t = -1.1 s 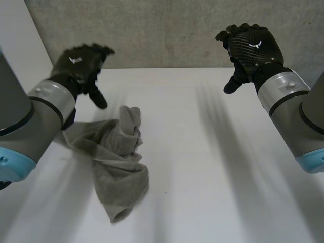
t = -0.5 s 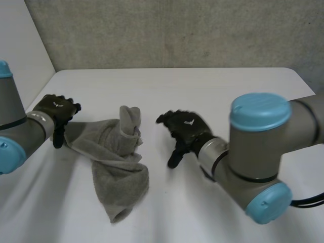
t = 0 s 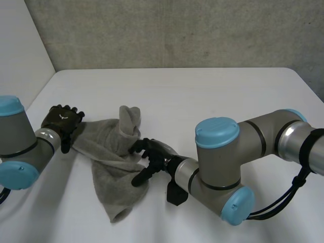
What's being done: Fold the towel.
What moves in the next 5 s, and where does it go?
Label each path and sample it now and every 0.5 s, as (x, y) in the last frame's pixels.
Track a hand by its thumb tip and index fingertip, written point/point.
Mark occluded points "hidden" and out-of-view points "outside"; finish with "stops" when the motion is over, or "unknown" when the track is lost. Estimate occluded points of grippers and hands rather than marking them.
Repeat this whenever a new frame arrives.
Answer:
gray towel: (112, 158) (127, 112) (161, 79) (182, 139) (180, 153) (182, 153) (184, 152) (185, 150) (187, 154) stops
left robot hand: (65, 151)/(83, 116) (75, 127)/(84, 109) outside (116, 160)/(127, 140) (112, 175)/(126, 155) (110, 174)/(123, 154) (106, 172)/(118, 152) (103, 169)/(115, 150) stops
right robot hand: (135, 183)/(131, 151) (173, 108)/(170, 95) (222, 74)/(215, 63) (223, 162)/(208, 139) (240, 164)/(211, 129) (224, 168)/(204, 153) (224, 163)/(213, 157) (241, 160)/(227, 148) (257, 179)/(232, 152) (254, 186)/(227, 158) (251, 181)/(230, 162)

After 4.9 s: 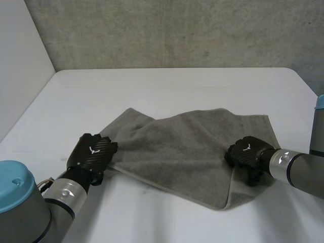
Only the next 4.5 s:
gray towel: (189, 153) (189, 154) (182, 67) (165, 90) (167, 129) (172, 140) (176, 151) (180, 140) stops
left robot hand: (104, 170)/(115, 150) (105, 172)/(116, 152) (79, 44)/(82, 30) (86, 100)/(92, 81) (89, 151)/(96, 135) (83, 169)/(93, 152) (78, 187)/(90, 169) (94, 129)/(102, 117) (94, 130)/(109, 95) (89, 145)/(107, 103)
right robot hand: (251, 183)/(228, 162) (255, 175)/(236, 160) (299, 33)/(291, 27) (251, 105)/(239, 86) (257, 148)/(243, 131) (276, 166)/(260, 149) (295, 185)/(276, 167) (271, 130)/(261, 116) (268, 140)/(253, 107) (276, 159)/(261, 124)

